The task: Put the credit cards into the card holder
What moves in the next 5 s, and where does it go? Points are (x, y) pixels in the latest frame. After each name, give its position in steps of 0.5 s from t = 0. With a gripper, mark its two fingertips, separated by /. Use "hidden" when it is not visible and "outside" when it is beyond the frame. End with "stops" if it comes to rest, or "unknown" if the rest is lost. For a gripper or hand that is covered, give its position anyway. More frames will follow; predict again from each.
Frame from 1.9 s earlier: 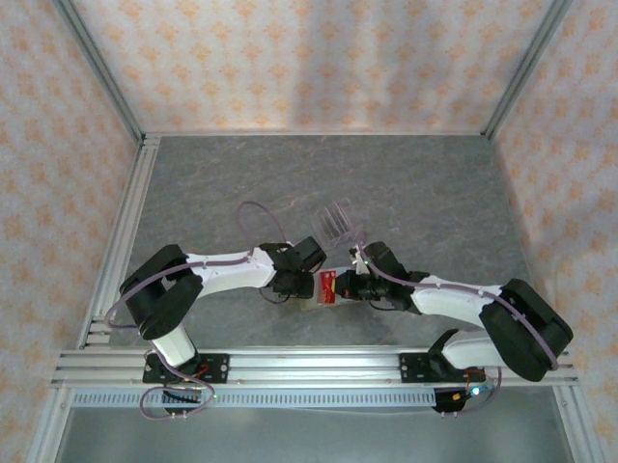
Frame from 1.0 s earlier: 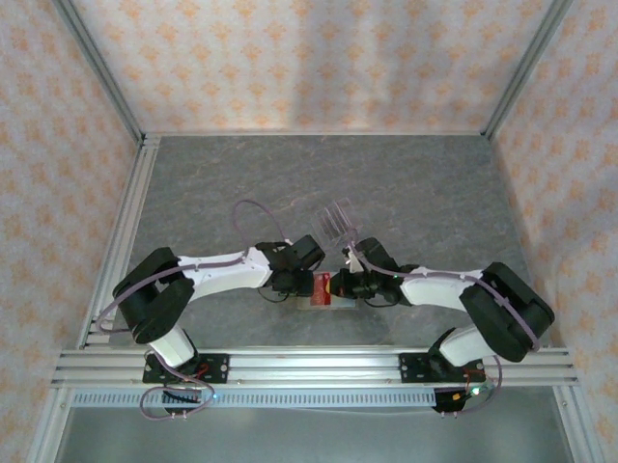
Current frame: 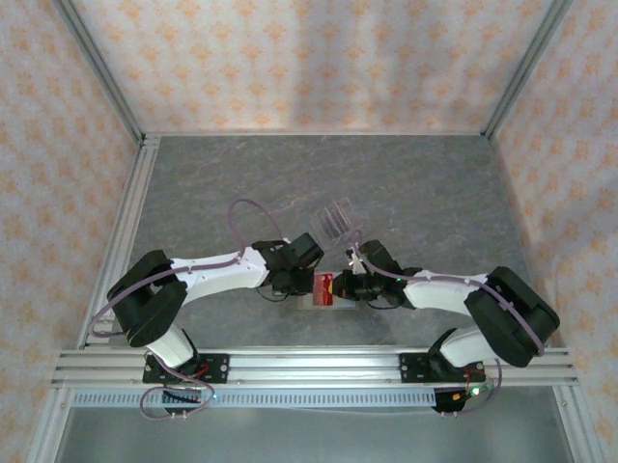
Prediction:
robot's right gripper: (332, 289)/(332, 289) (329, 288)/(329, 288) (324, 289)/(324, 289) (322, 289)/(322, 289) (315, 285)/(323, 286) (329, 274)/(339, 274) (340, 276)/(349, 275) (343, 280)/(351, 278) (345, 280)/(354, 278) (342, 278)/(352, 276) (340, 280)/(349, 277)

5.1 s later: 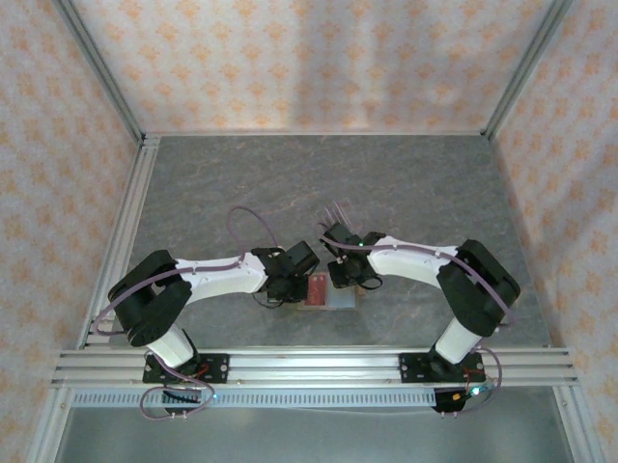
robot's left gripper: (296, 295)/(296, 295) (296, 295)/(296, 295) (296, 295)/(296, 295) (296, 295)/(296, 295) (295, 295)/(295, 295) (279, 281)/(281, 281) (277, 281)/(293, 279) (289, 278)/(304, 276) stops
robot's right gripper: (340, 280)/(348, 278) (341, 279)/(341, 279) (333, 270)/(333, 270) (321, 274)/(323, 273) (311, 274)/(317, 274) (310, 258)/(318, 258) (343, 217)/(355, 219) (342, 218)/(348, 218) (336, 237)/(343, 235) (340, 240)/(347, 238) (335, 233)/(342, 231)

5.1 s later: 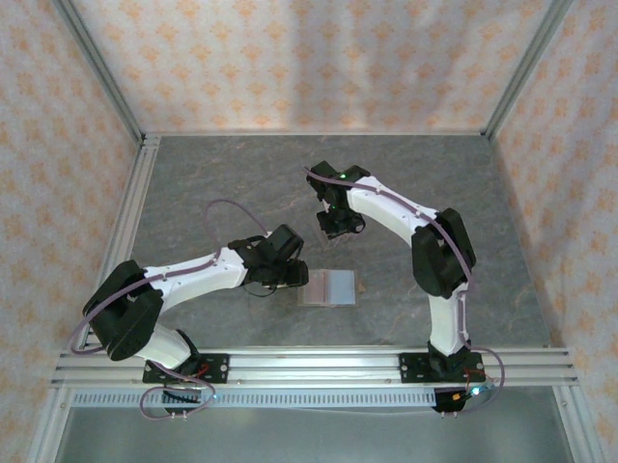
robot's left gripper: (288, 280)/(303, 278) (288, 279)/(303, 277) (288, 279)/(303, 277) (288, 279)/(303, 277) (287, 279)/(302, 277) (287, 279)/(302, 277) (288, 279)/(303, 276) (286, 280)/(303, 278) (295, 281)/(311, 281) (295, 287)/(310, 288) (295, 291)/(308, 291)
robot's right gripper: (335, 234)/(342, 232) (336, 235)/(342, 233) (339, 236)/(343, 234) (341, 235)/(341, 235) (342, 234)/(342, 234) (343, 231)/(343, 231) (344, 227)/(344, 227) (351, 247)/(351, 247) (340, 281)/(340, 281) (336, 287)/(336, 287) (336, 289)/(336, 289)

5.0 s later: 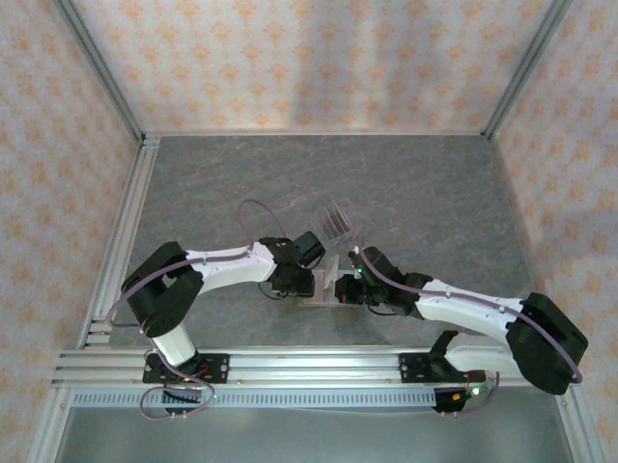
robot's left gripper: (294, 291)/(307, 292) (293, 293)/(306, 293) (293, 293)/(306, 293) (293, 293)/(306, 293) (291, 293)/(304, 294) (290, 288)/(304, 288) (305, 281)/(319, 282) (315, 284)/(321, 284) stops
robot's right gripper: (336, 289)/(336, 289) (334, 290)/(334, 290) (332, 294)/(332, 294) (333, 302)/(333, 302) (333, 307)/(333, 307) (334, 306)/(334, 306) (333, 308)/(333, 308) (334, 308)/(334, 308) (333, 306)/(337, 307) (334, 293)/(341, 295) (335, 286)/(343, 289)

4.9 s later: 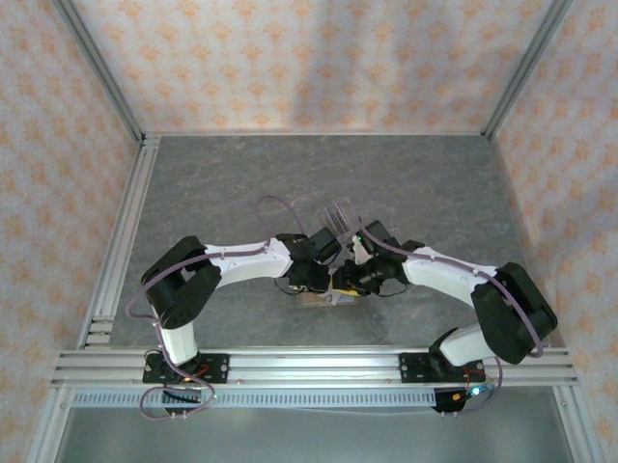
robot's left gripper: (315, 288)/(321, 288) (315, 288)/(321, 288) (315, 288)/(320, 288) (315, 288)/(320, 288) (315, 288)/(320, 288) (315, 288)/(320, 288) (303, 274)/(310, 274) (291, 286)/(296, 286) (290, 291)/(294, 291) stops
robot's right gripper: (334, 288)/(342, 290) (338, 289)/(347, 292) (338, 288)/(348, 291) (336, 284)/(345, 287) (333, 278)/(337, 279) (332, 278)/(332, 278) (334, 282)/(334, 282) stops

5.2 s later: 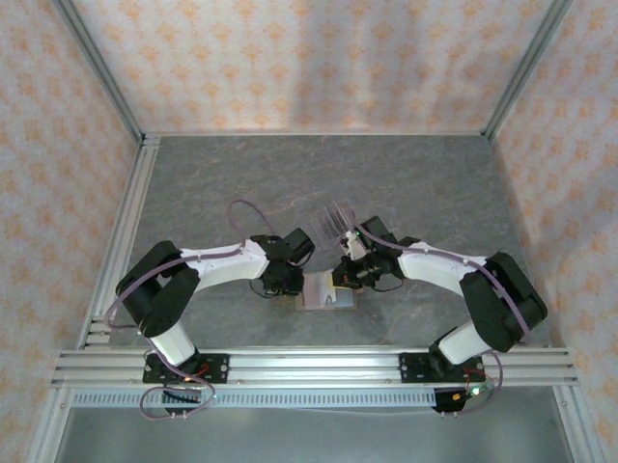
yellow credit card: (340, 279) (339, 279) (339, 280) (339, 283) (338, 283) (338, 284) (333, 286) (334, 287) (334, 287) (331, 287) (327, 287)
robot's left gripper: (290, 291)/(293, 291) (301, 278)/(304, 278) (302, 284)/(305, 285) (299, 287)/(302, 288) (299, 287)/(302, 288) (299, 287)/(302, 288) (305, 281)/(308, 281) (293, 282)/(293, 282) (291, 297)/(291, 297) stops
robot's right gripper: (332, 284)/(332, 284) (331, 284)/(331, 284) (330, 287)/(330, 287) (331, 289)/(331, 289) (330, 290)/(330, 290) (329, 290)/(329, 290) (324, 292)/(324, 292) (324, 292)/(324, 292) (326, 292)/(326, 292) (322, 293)/(322, 293) (314, 293)/(314, 293)

